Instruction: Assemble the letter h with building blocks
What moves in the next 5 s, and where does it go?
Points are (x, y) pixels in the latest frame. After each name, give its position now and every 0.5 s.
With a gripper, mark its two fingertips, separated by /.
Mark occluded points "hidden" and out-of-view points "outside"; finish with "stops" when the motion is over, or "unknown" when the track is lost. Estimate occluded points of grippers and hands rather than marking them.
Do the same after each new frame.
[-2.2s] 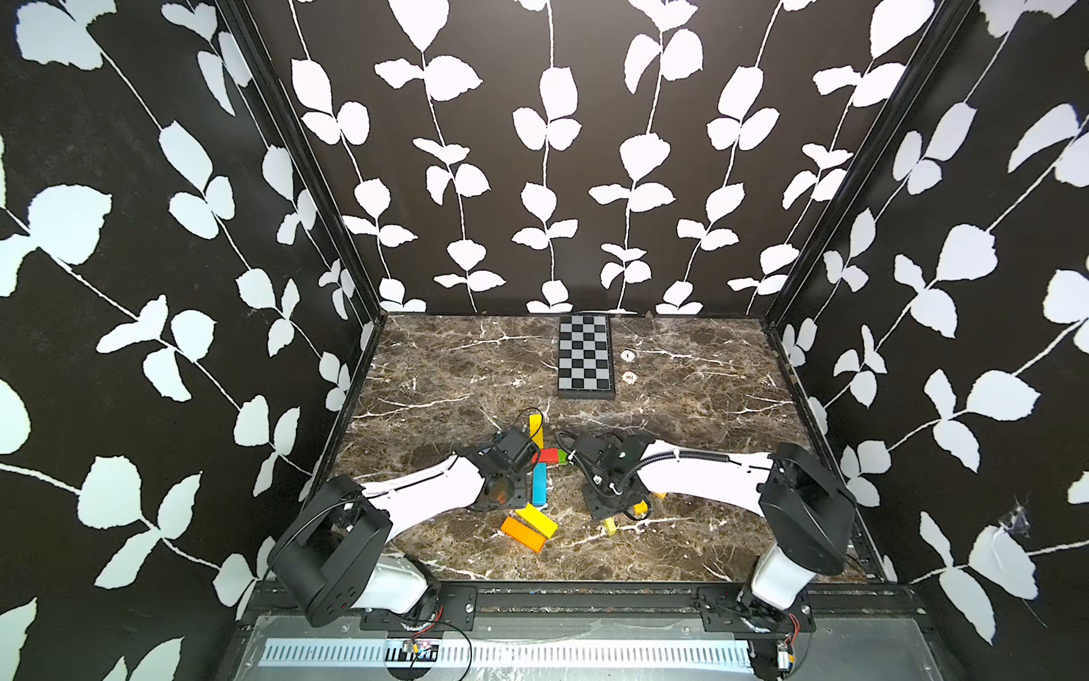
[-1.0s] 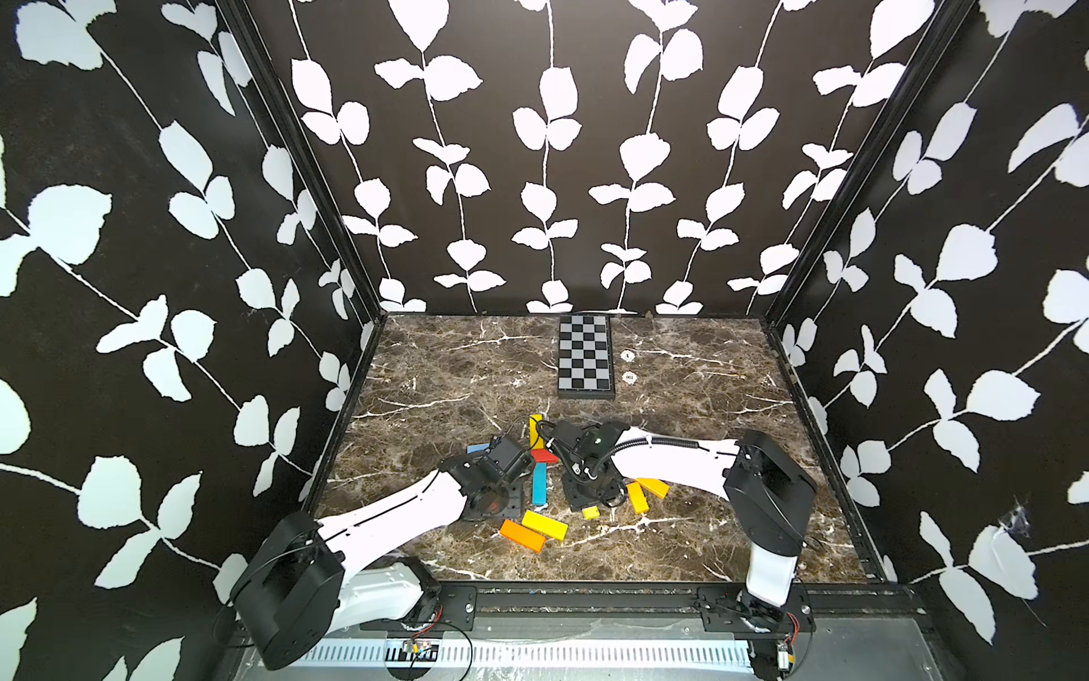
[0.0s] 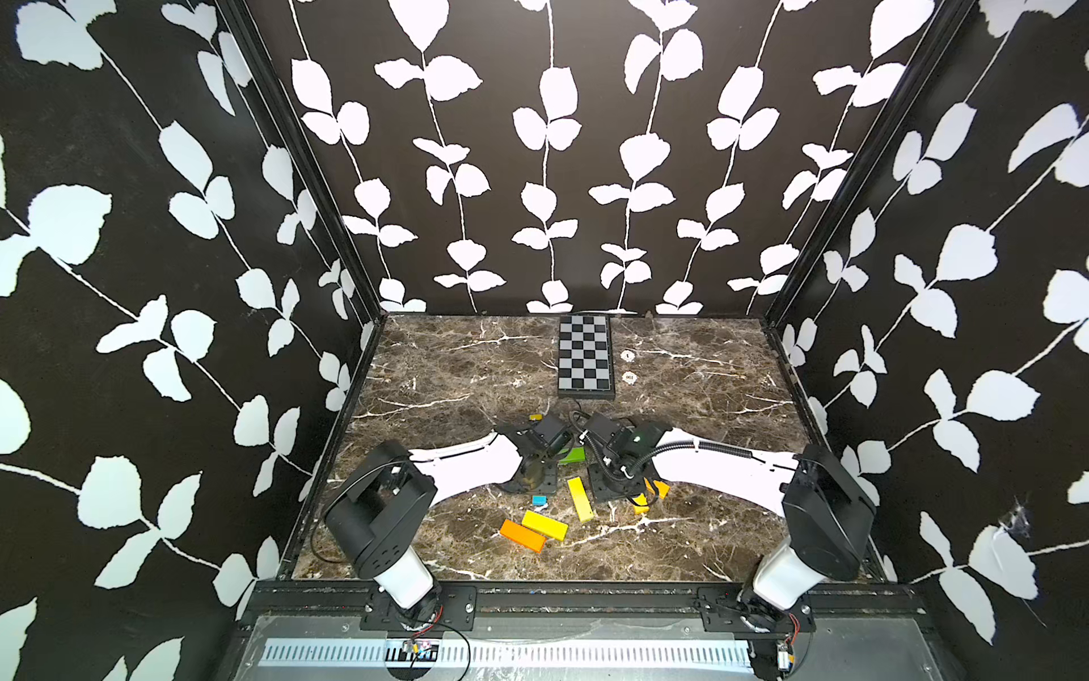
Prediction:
robot's left gripper: (525, 485)/(548, 485) (531, 485)/(548, 484) (535, 483)/(547, 483) (532, 483)/(548, 482) (531, 483)/(544, 481) (524, 482)/(548, 481) (490, 454)/(521, 452) (520, 474)/(550, 474) stops
robot's right gripper: (593, 493)/(612, 492) (598, 498)/(615, 496) (598, 497)/(614, 496) (599, 496)/(615, 495) (603, 498)/(619, 497) (595, 502)/(619, 500) (569, 507)/(591, 504) (586, 513)/(601, 512) (598, 511)/(608, 510) stops

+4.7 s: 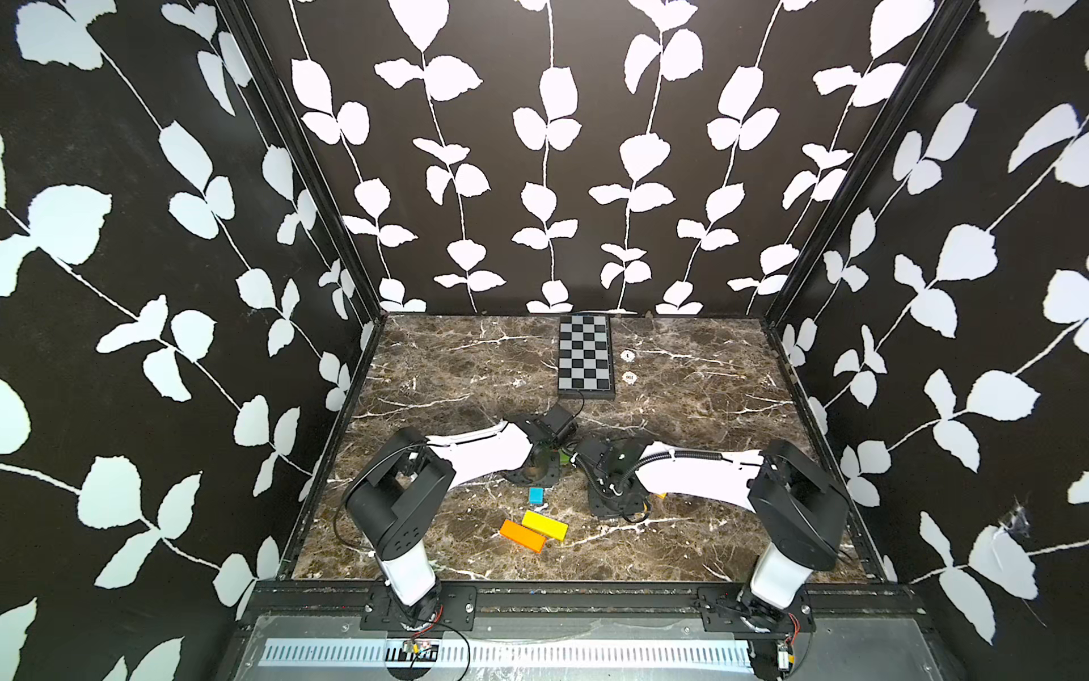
robot's left gripper: (531, 479)/(543, 479) (529, 480)/(544, 480) (527, 479)/(550, 478) (514, 468)/(548, 466) (480, 446)/(517, 440) (475, 450)/(511, 445) (475, 454)/(510, 449) (476, 458)/(511, 454) stops
robot's right gripper: (602, 511)/(612, 511) (604, 512)/(614, 511) (604, 512)/(614, 511) (596, 504)/(606, 503) (576, 496)/(593, 495) (569, 489)/(593, 486) (570, 487)/(591, 484) stops

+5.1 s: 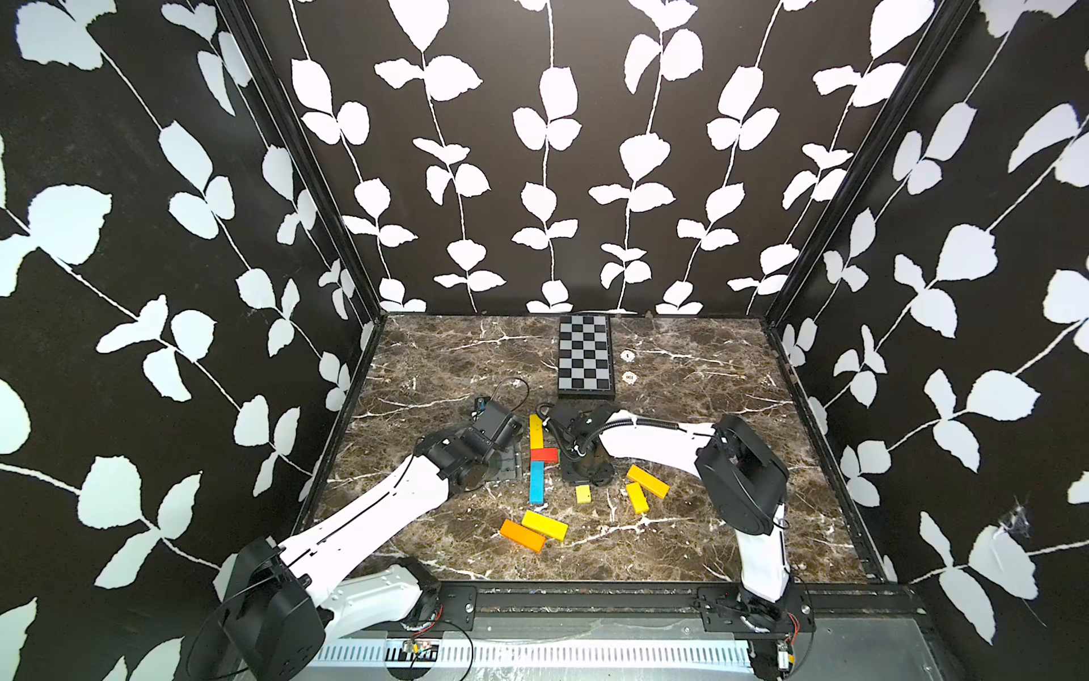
long amber block: (648, 482) (648, 482) (648, 482) (648, 482) (648, 482) (648, 482) (649, 482) (650, 482) (636, 453) (615, 437) (611, 434)
robot's right gripper: (575, 481)/(585, 481) (574, 480)/(585, 480) (566, 475)/(591, 475) (573, 436)/(597, 437) (576, 443)/(599, 443) (576, 443)/(598, 443) (595, 440)/(627, 439) (635, 484)/(665, 481) (635, 460)/(645, 460) (604, 434)/(613, 435) (598, 434)/(622, 435)

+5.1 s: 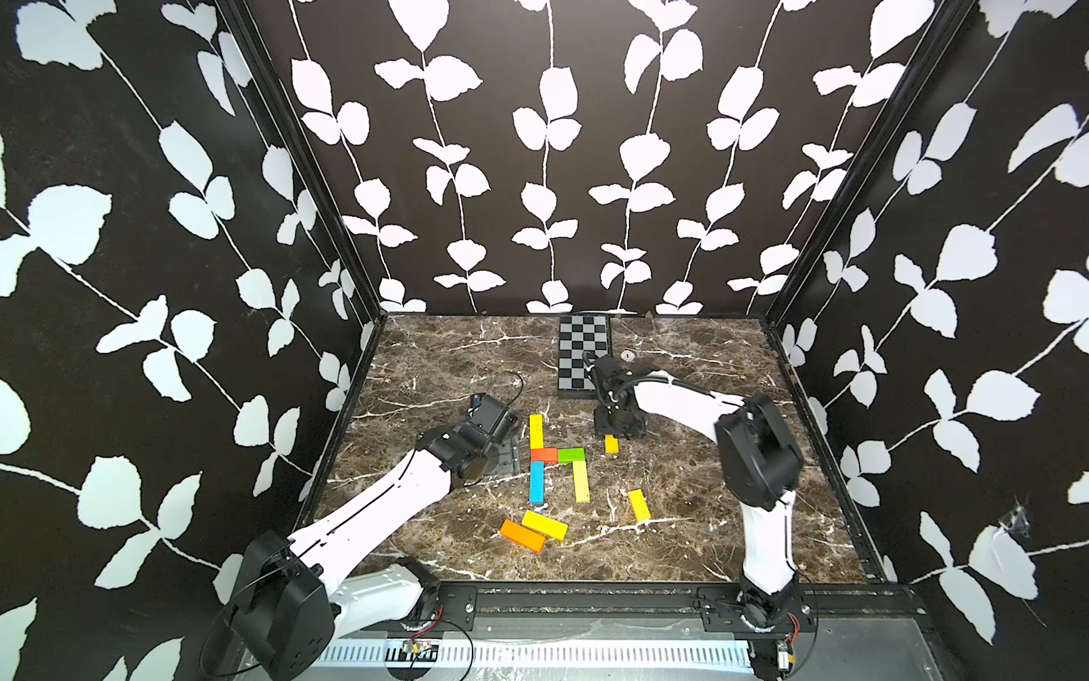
short yellow block: (640, 506) (640, 506) hidden (655, 499) hidden hidden (628, 477) hidden hidden hidden hidden
robot's right gripper: (601, 435)/(627, 436) (632, 513)/(660, 509) (656, 502)/(691, 503) (643, 483)/(683, 495) (640, 487)/(671, 500) (639, 491)/(665, 499) (605, 472)/(640, 470) (614, 481)/(649, 483) (612, 475)/(635, 476) (608, 465)/(631, 466) (605, 463)/(631, 464)

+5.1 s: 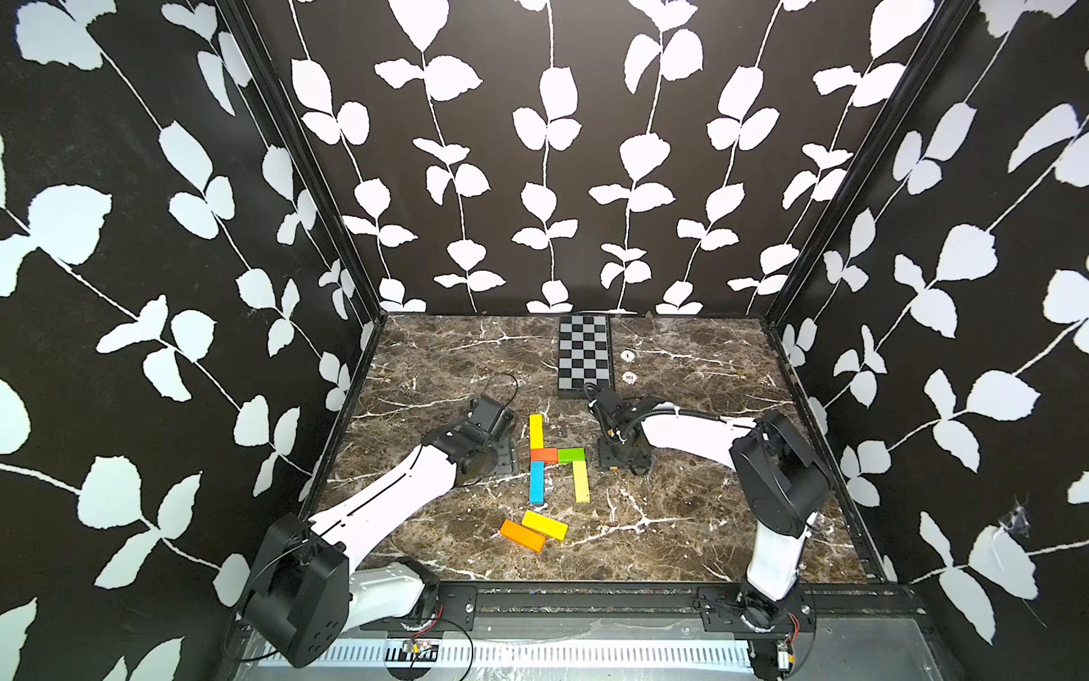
robot's left gripper: (477, 463)/(510, 457) (477, 463)/(510, 457) (478, 463)/(510, 457) (478, 463)/(510, 457) (478, 464)/(511, 458) (458, 466)/(496, 457) (459, 462)/(496, 454) (474, 452)/(498, 445) (480, 442)/(503, 437) (621, 449)/(644, 452) (647, 445)/(681, 449)
robot's right gripper: (606, 463)/(631, 463) (605, 460)/(630, 460) (606, 457)/(628, 458) (605, 456)/(628, 457) (600, 452)/(632, 454) (586, 448)/(623, 446) (598, 464)/(635, 463) (601, 461)/(635, 461) (644, 443)/(677, 451) (728, 459)/(759, 481) (723, 462)/(759, 487)

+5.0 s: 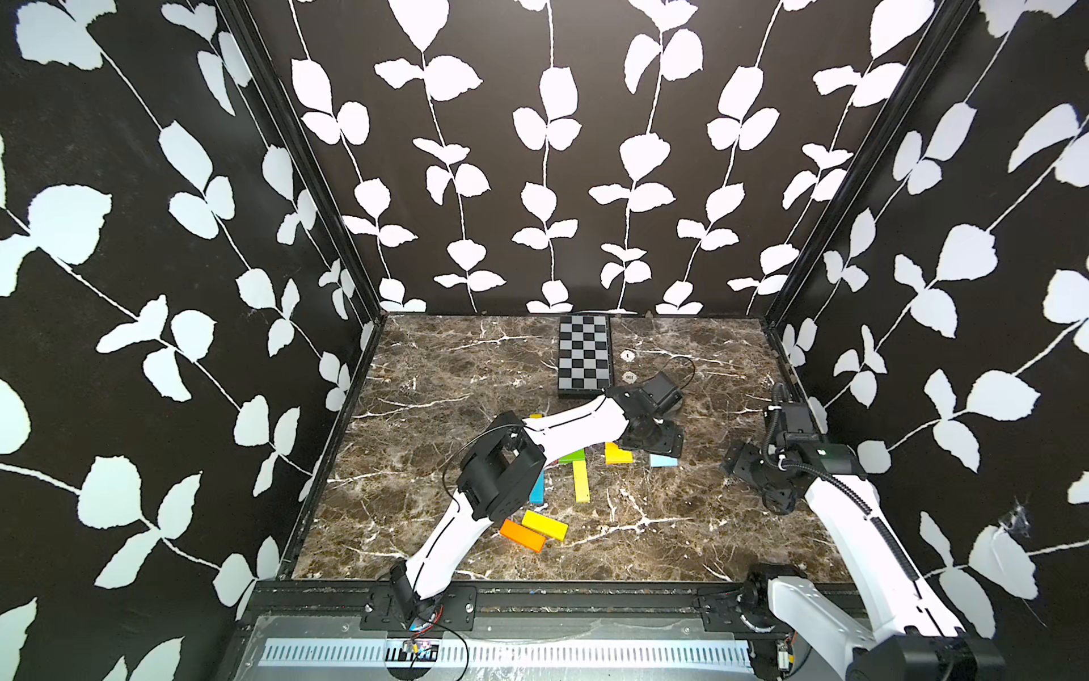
robot's left gripper: (647, 445)/(681, 449) (557, 378)/(602, 381) (473, 431)/(515, 425) (473, 445)/(513, 441) (474, 449)/(513, 446) (477, 453)/(515, 450) (483, 457)/(519, 454) (486, 457)/(521, 455) (486, 458)/(521, 456) (486, 459)/(521, 456) (469, 463)/(506, 456)
robot's right gripper: (723, 462)/(759, 487) (660, 468)/(698, 477) (648, 463)/(677, 461) (647, 458)/(669, 458) (636, 451)/(658, 452) (631, 446)/(662, 452) (648, 439)/(669, 447) (643, 438)/(659, 446) (639, 438)/(654, 445) (642, 441)/(664, 453) (600, 452)/(639, 444)

